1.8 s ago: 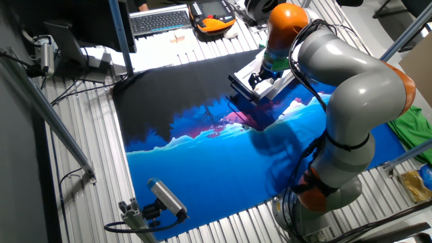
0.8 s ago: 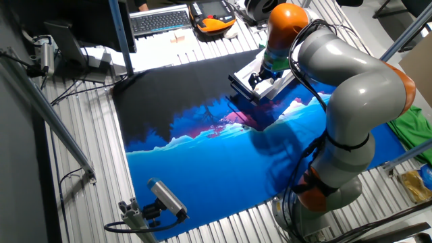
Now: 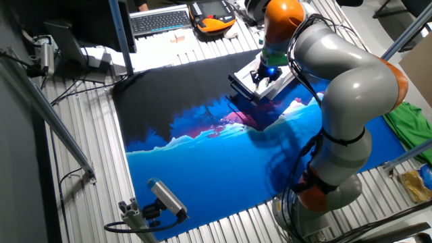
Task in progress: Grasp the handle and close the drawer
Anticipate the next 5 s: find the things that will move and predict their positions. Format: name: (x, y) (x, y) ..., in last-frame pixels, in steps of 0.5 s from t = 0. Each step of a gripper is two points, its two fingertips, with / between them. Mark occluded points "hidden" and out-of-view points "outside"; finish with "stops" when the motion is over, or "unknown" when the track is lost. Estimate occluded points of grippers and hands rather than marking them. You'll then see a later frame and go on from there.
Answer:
black two-finger gripper: (257, 87)/(267, 85) (261, 86)/(263, 86) (261, 86)/(263, 86) (259, 86)/(261, 85) (252, 85)/(254, 84) (246, 84)/(248, 83) (242, 84)/(244, 83) (241, 84)/(243, 83) stops

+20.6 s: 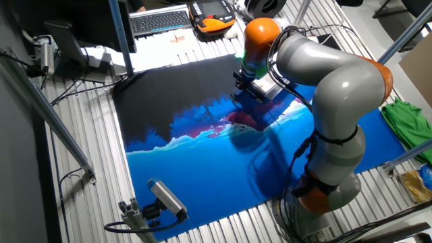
white drawer with black handle: (266, 76) (268, 76) (270, 75) (271, 74) (273, 73) (274, 72) (276, 71) stops
black two-finger gripper: (240, 89)/(244, 88) (242, 88)/(246, 87) (244, 88)/(247, 86) (246, 87)/(249, 85) (247, 86)/(250, 85) (249, 85)/(252, 84) (251, 84)/(254, 83) stops

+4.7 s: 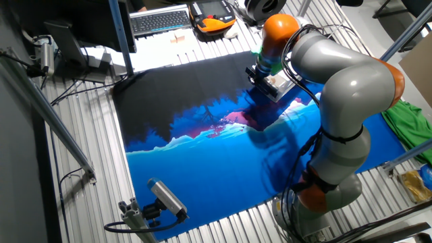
black two-finger gripper: (253, 84)/(257, 83) (253, 84)/(257, 83) (254, 84)/(257, 83) (254, 84)/(258, 82) (255, 84)/(258, 82) (256, 83)/(259, 82) (257, 82)/(260, 81) (258, 82)/(261, 80) (259, 81)/(262, 80) stops

